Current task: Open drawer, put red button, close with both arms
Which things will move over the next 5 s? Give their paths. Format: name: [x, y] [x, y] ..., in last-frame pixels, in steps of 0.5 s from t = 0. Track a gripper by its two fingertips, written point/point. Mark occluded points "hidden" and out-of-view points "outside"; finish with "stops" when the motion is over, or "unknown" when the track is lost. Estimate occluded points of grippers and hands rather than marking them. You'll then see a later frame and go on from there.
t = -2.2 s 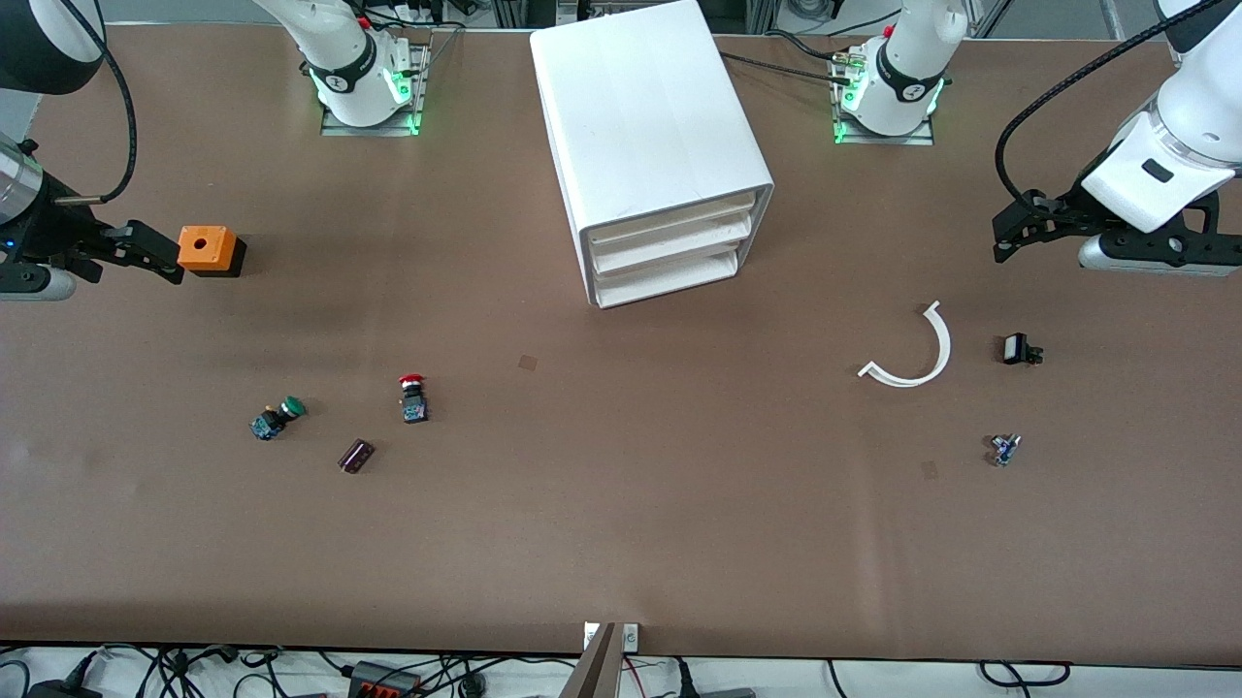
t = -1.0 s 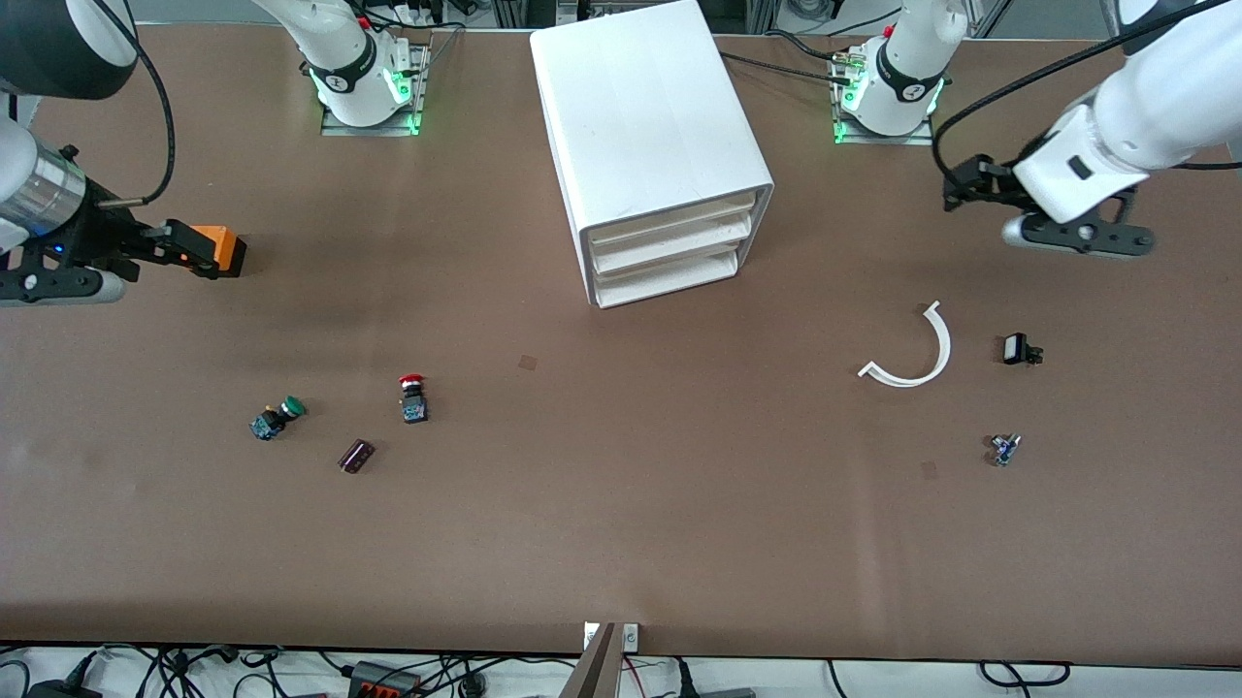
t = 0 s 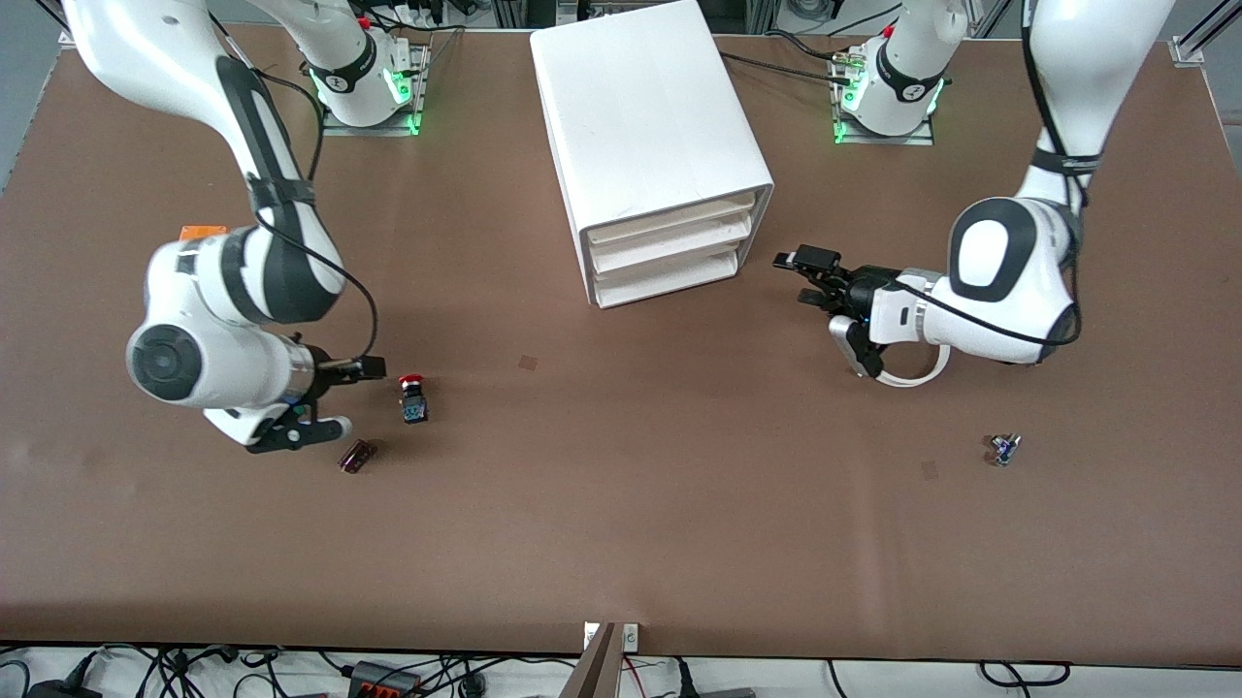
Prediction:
white drawer: [660, 190] [660, 190] [660, 190] [665, 207] [678, 258] [683, 272] stops
red push button: [413, 397] [413, 397] [413, 397] [413, 397] [419, 399] [417, 414] [516, 365] hidden hidden hidden hidden
robot's left gripper: [775, 261]/[797, 293] [727, 245]/[734, 277] [706, 238]/[708, 251] [707, 248]/[708, 253] [730, 301]/[731, 306] [760, 318]/[767, 344] [815, 291]/[839, 311] [924, 258]/[980, 275] [1011, 246]/[1085, 261] [1001, 256]/[1075, 265] [1001, 257]/[1075, 264]
robot's right gripper: [321, 383]/[376, 373] [365, 401]/[417, 386] [379, 405]/[429, 392] [384, 406]/[433, 393] [403, 403]/[424, 397] [402, 423]/[425, 416] [498, 392]/[523, 379] [621, 321]/[644, 306] [640, 309]/[662, 296] [660, 291]/[681, 280] [660, 293]/[684, 282]

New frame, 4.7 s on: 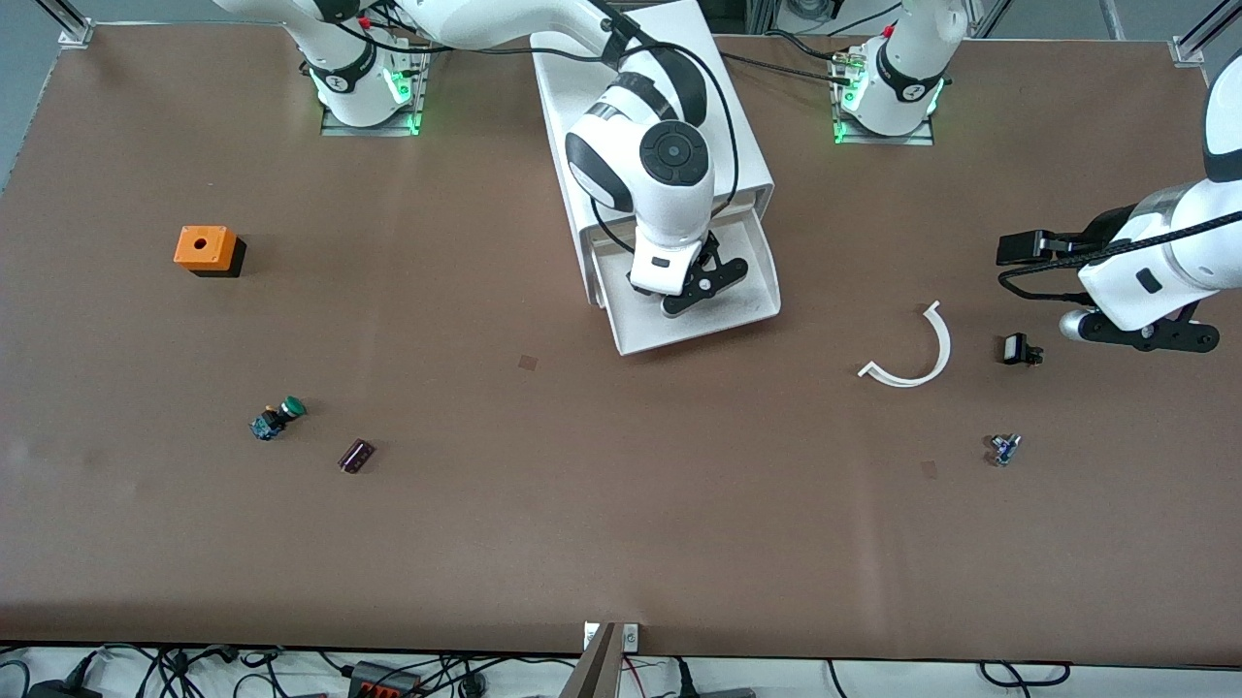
white drawer: [683, 273] [683, 273] [683, 273] [683, 273] [683, 273] [683, 273] [679, 264] [667, 217] [660, 188] stops
robot's left gripper: [1000, 257]/[1075, 264] [1001, 257]/[1076, 264] [993, 268]/[1068, 274] [885, 351]/[950, 342] [703, 368]/[759, 358] [682, 362]/[735, 353] [667, 341]/[718, 328] [656, 291]/[708, 280] [650, 267]/[702, 257] [647, 260]/[699, 250] [677, 310]/[731, 294]
robot's right gripper: [660, 291]/[681, 280] [655, 295]/[696, 279] [549, 360]/[614, 349] [384, 387]/[454, 388] [212, 415]/[283, 416] [162, 380]/[235, 382] [75, 334]/[149, 341] [64, 306]/[140, 310] [90, 280]/[163, 284] [104, 276]/[175, 278] [102, 270]/[174, 273]

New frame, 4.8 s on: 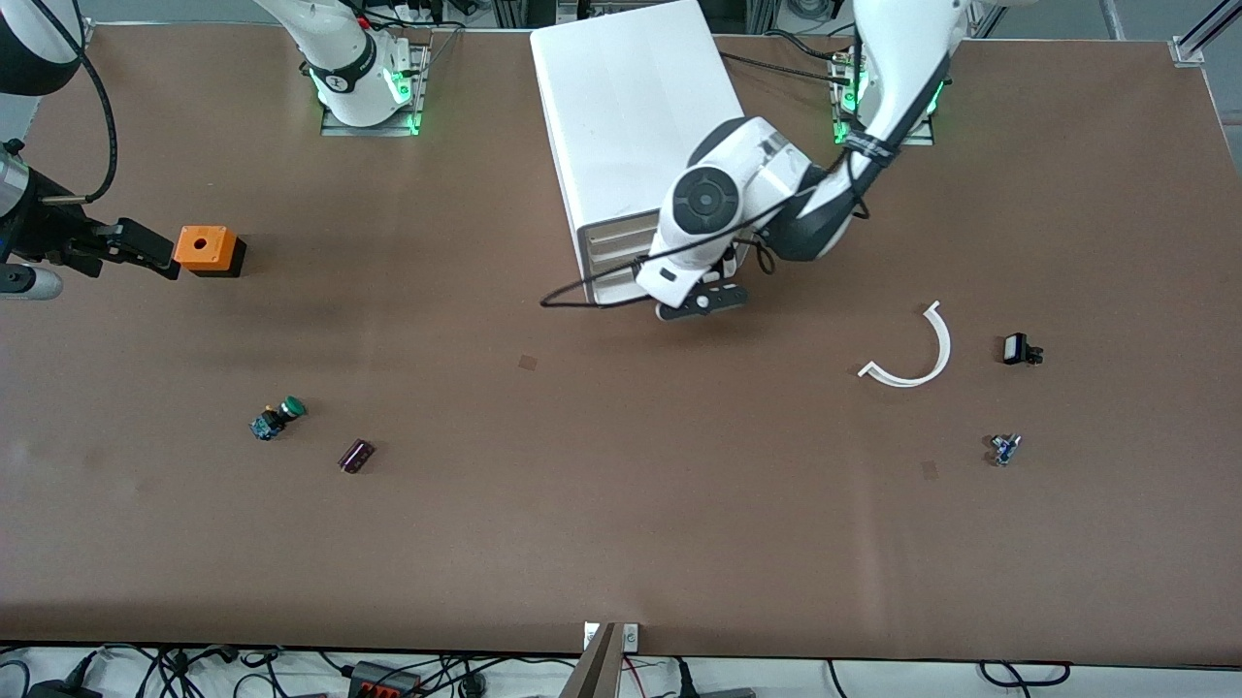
robot's left gripper: [652, 274]/[704, 262] [745, 350]/[804, 336] [880, 342]/[952, 342] [1005, 281]/[1082, 289] [1007, 254]/[1083, 261] [1012, 215]/[1088, 222] [1013, 239]/[1092, 247] [1012, 241]/[1091, 250] stops

